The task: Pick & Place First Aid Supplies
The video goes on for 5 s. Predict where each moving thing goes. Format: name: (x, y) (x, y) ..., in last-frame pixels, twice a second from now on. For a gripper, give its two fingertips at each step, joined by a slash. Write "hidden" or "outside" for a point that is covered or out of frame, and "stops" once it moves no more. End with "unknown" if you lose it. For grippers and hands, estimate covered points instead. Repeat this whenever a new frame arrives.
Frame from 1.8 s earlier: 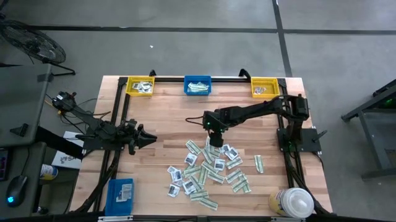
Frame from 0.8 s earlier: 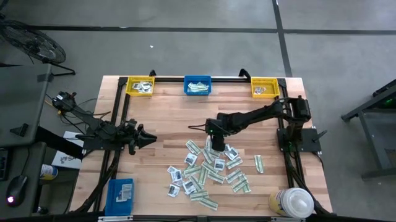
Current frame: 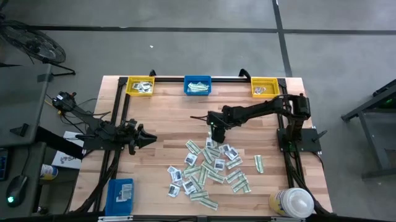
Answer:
green and white wrapped bandage: (212, 137) (212, 137) (212, 137) (212, 137) hidden hidden hidden hidden (199, 110) (199, 88) (200, 81)
robot's left gripper: (157, 139)/(156, 141) (157, 139)/(157, 141) (157, 139)/(157, 141) (157, 139)/(157, 141) (157, 139)/(157, 141) (157, 139)/(157, 141) (157, 140)/(157, 142) (157, 140)/(157, 142) (157, 139)/(156, 142) (157, 133)/(157, 134) (156, 127)/(156, 128)
robot's right gripper: (219, 128)/(221, 122) (212, 134)/(213, 128) (211, 135)/(211, 128) (211, 135)/(212, 129) (214, 138)/(215, 132) (215, 137)/(215, 134) (214, 134)/(214, 134) (208, 126)/(208, 126) (198, 103)/(198, 103) (206, 84)/(206, 84) (206, 82)/(206, 82)

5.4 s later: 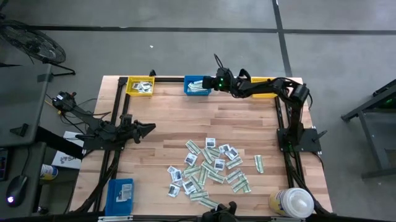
square white wipe packet: (210, 142) (210, 142) (210, 142) (210, 142) (210, 142) (209, 142) (207, 141) (205, 134) (200, 126) (193, 116) (185, 104)
green and white wrapped bandage: (213, 151) (213, 151) (213, 151) (213, 151) (213, 151) (211, 151) (208, 150) (201, 142) (199, 136) stops
robot's left gripper: (156, 125)/(156, 127) (156, 125)/(156, 127) (156, 129)/(157, 130) (157, 134)/(157, 136) (157, 137)/(157, 139) (157, 137)/(157, 139) (157, 138)/(157, 140) (157, 135)/(157, 137) (156, 127)/(156, 129) (154, 119)/(155, 122) (159, 110)/(162, 114)
robot's right gripper: (205, 82)/(206, 82) (201, 81)/(204, 82) (199, 105)/(201, 103) (198, 129)/(199, 127) (211, 145)/(211, 140) (211, 143)/(211, 138) (213, 144)/(213, 142) (209, 136)/(209, 136) (202, 123)/(202, 123) (192, 116)/(192, 116) (186, 103)/(186, 103)

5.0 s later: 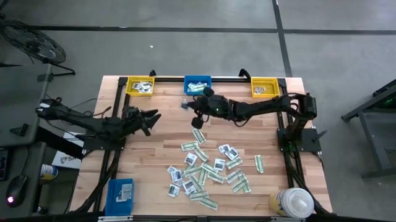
square white wipe packet: (185, 105) (184, 91) (185, 94) (186, 94) (185, 94) hidden hidden hidden hidden hidden (148, 84)
robot's left gripper: (158, 111)/(161, 115) (171, 93)/(176, 98) (182, 92)/(187, 96) (186, 96)/(187, 97) (186, 97)/(186, 97) (168, 90)/(168, 90) (149, 86)/(149, 86) (142, 87)/(142, 87) (142, 86)/(143, 84) (142, 79)/(145, 77) (144, 86)/(147, 87)
robot's right gripper: (186, 104)/(186, 104) (185, 91)/(185, 91) (186, 97)/(186, 97) (188, 94)/(188, 94) (189, 94)/(190, 92) (202, 84)/(206, 76) (210, 79)/(213, 72) (212, 75)/(216, 68) (213, 77)/(217, 70) (214, 94)/(215, 88) (207, 115)/(208, 109)

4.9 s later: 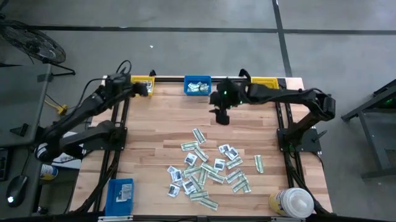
green and white wrapped bandage: (199, 136) (199, 136) (199, 136) (199, 136) (199, 136) (199, 136) hidden hidden (200, 89) (199, 81) (200, 80)
robot's left gripper: (143, 83)/(147, 83) (150, 96)/(153, 98) (154, 108)/(157, 110) (155, 110)/(157, 112) (155, 110)/(157, 112) (155, 110)/(157, 111) (154, 109)/(157, 111) (153, 107)/(156, 108) (152, 104)/(155, 105) stops
robot's right gripper: (209, 112)/(209, 105) (207, 131)/(206, 126) (205, 143)/(203, 138) (204, 144)/(202, 140) (208, 144)/(205, 139) (209, 141)/(208, 141) (209, 136)/(209, 136) (206, 115)/(206, 115) (205, 92)/(205, 92) (203, 81)/(203, 81) (204, 85)/(204, 85)

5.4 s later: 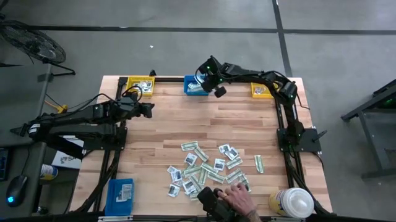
robot's left gripper: (151, 103)/(154, 104) (152, 105)/(155, 105) (154, 108)/(156, 110) (155, 111)/(158, 113) stops
robot's right gripper: (205, 84)/(205, 84) (207, 86)/(205, 80) (204, 91)/(205, 84) (200, 120)/(202, 115) (208, 142)/(213, 139) (205, 154)/(210, 153) (207, 159)/(212, 159) (206, 161)/(210, 161) (205, 160)/(209, 159) (204, 156)/(208, 156) (207, 157)/(207, 157)

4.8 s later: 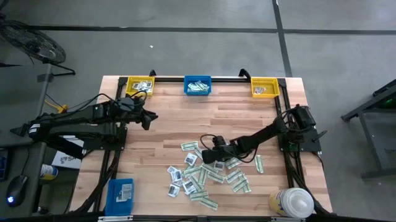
green and white wrapped bandage: (201, 154) (202, 154) (201, 133) (200, 114) (198, 96) (198, 81) stops
robot's right gripper: (206, 157)/(207, 157) (207, 157)/(207, 157) (206, 135)/(206, 135) (210, 95)/(210, 95) (206, 82)/(206, 82) (204, 80)/(204, 80) (203, 83)/(205, 80) (199, 105)/(201, 103) (197, 130)/(201, 127) (197, 142)/(204, 139) (196, 143)/(203, 140)

